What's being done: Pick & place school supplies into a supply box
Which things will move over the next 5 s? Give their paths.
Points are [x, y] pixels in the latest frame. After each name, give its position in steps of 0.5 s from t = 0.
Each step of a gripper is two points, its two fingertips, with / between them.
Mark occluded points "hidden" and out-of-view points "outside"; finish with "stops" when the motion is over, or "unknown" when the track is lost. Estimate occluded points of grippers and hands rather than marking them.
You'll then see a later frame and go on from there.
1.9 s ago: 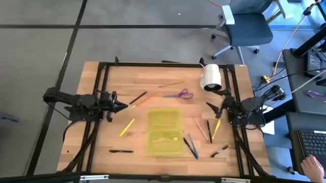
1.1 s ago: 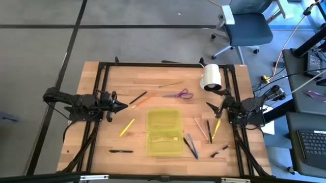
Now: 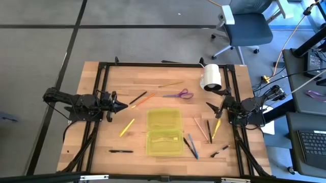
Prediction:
robot's left gripper: [128, 106]/[128, 106] [128, 106]/[128, 106] [128, 106]/[128, 106] [128, 102]/[128, 102] [128, 102]/[128, 102] [128, 102]/[128, 102] [128, 98]/[128, 99] [125, 92]/[125, 95] [130, 96]/[130, 100] [124, 121]/[125, 124] [124, 125]/[126, 127]

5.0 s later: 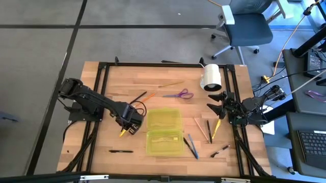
yellow pen: [127, 128] [127, 128] [127, 128] [130, 126] [147, 122] [163, 125] [167, 136] [166, 140] stops
robot's left gripper: [124, 125]/[126, 127] [125, 128]/[127, 129] [124, 128]/[126, 130] [127, 127]/[128, 128] [147, 122]/[147, 123] [162, 130]/[162, 131] [166, 142]/[166, 143] [161, 142]/[162, 144] [160, 143]/[160, 146] [147, 139]/[148, 142] [138, 143]/[139, 147]

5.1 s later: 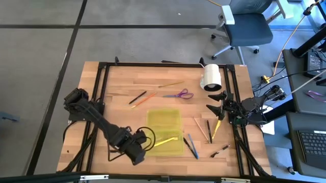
black pen: [121, 151] [121, 151] hidden hidden hidden [121, 151] hidden hidden hidden [165, 139] [164, 141]
robot's left gripper: [136, 145]/[138, 149] [137, 150]/[140, 157] [129, 152]/[132, 158] [120, 150]/[123, 156] [120, 149]/[122, 155] [121, 149]/[122, 152] [122, 150]/[122, 151] [136, 152]/[136, 153] [159, 141]/[160, 141] [164, 140]/[165, 141] [164, 140]/[164, 141]

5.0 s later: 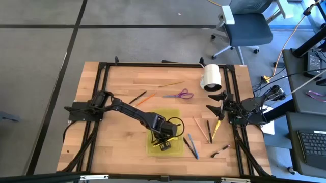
robot's left gripper: [164, 140]/[164, 141] [163, 141]/[164, 142] [164, 139]/[165, 142] [167, 120]/[168, 124] [153, 111]/[153, 115] [147, 109]/[147, 112] stops
robot's right gripper: [206, 105]/[208, 96] [206, 105]/[208, 96] [207, 107]/[207, 98] [201, 115]/[202, 104] [191, 140]/[194, 127] [189, 153]/[191, 141] [187, 155]/[189, 143] [187, 153]/[190, 142] [188, 149]/[190, 142] [190, 145]/[191, 142] [192, 145]/[192, 145]

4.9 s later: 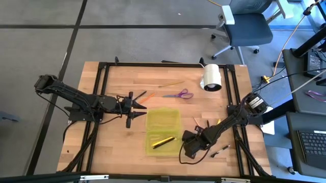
black pen: hidden hidden [171, 134] [167, 139] [164, 142] [165, 144] stops
robot's right gripper: [191, 145]/[191, 144] [196, 145]/[197, 144] [174, 134]/[174, 133] [160, 140]/[160, 139] [161, 143]/[161, 142] [166, 147]/[165, 145] [165, 148]/[164, 147] [167, 149]/[166, 146] [187, 143]/[188, 139] [201, 147]/[203, 144] [204, 149]/[206, 146]

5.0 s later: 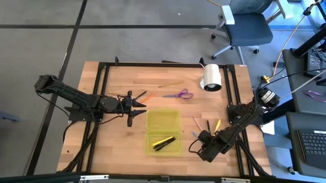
blue pen: [202, 141] [202, 141] [202, 141] [202, 141] [203, 141] [204, 141] [203, 142] [189, 141] [171, 142] [166, 146] [166, 146]
robot's right gripper: [204, 149]/[206, 146] [206, 147]/[208, 145] [205, 148]/[207, 146] [204, 147]/[206, 145] [208, 144]/[209, 143] [209, 143]/[210, 142] [207, 147]/[208, 146] [194, 146]/[195, 145] [171, 141]/[171, 140] [172, 147]/[172, 146] [172, 147]/[172, 145]

